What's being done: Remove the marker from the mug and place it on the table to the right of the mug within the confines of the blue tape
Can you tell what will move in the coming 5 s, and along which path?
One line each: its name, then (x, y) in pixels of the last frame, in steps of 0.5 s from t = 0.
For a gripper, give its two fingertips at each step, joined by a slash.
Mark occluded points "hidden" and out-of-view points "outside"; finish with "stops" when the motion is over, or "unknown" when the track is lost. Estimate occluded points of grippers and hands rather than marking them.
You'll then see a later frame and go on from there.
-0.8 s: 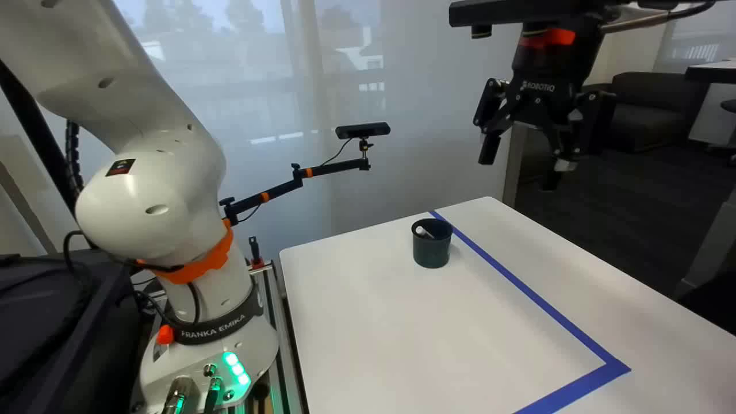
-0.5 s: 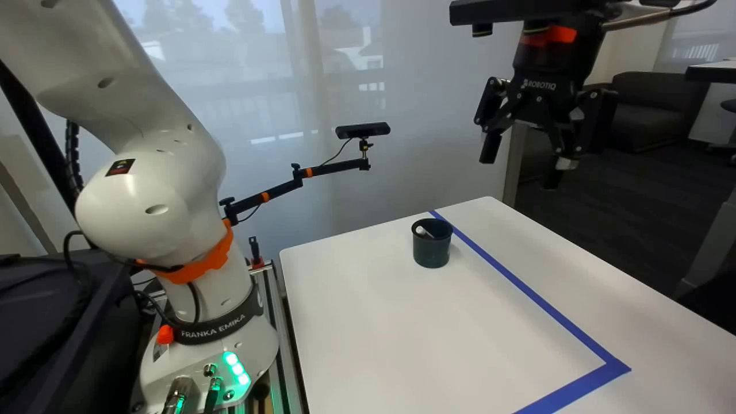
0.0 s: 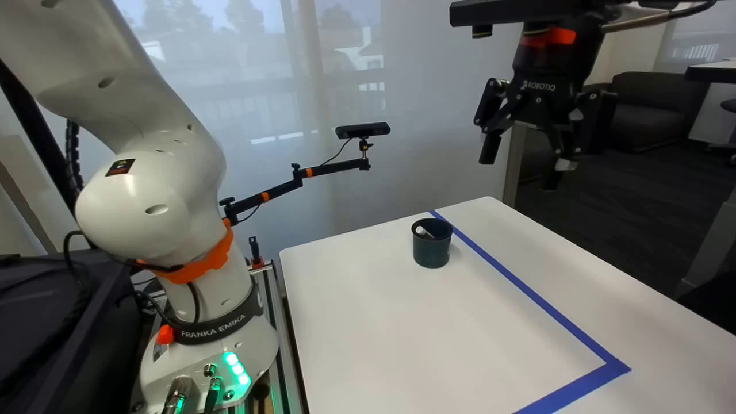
gripper: (546, 191)/(489, 167) (541, 197)/(488, 174) (524, 184)/(481, 166) (488, 176)/(456, 163) (465, 187)/(439, 175) (456, 203)/(432, 190) (442, 211)/(428, 203) (439, 219)/(427, 212) (438, 232)/(425, 223) (434, 236)/(423, 229) (432, 236)/(425, 231)

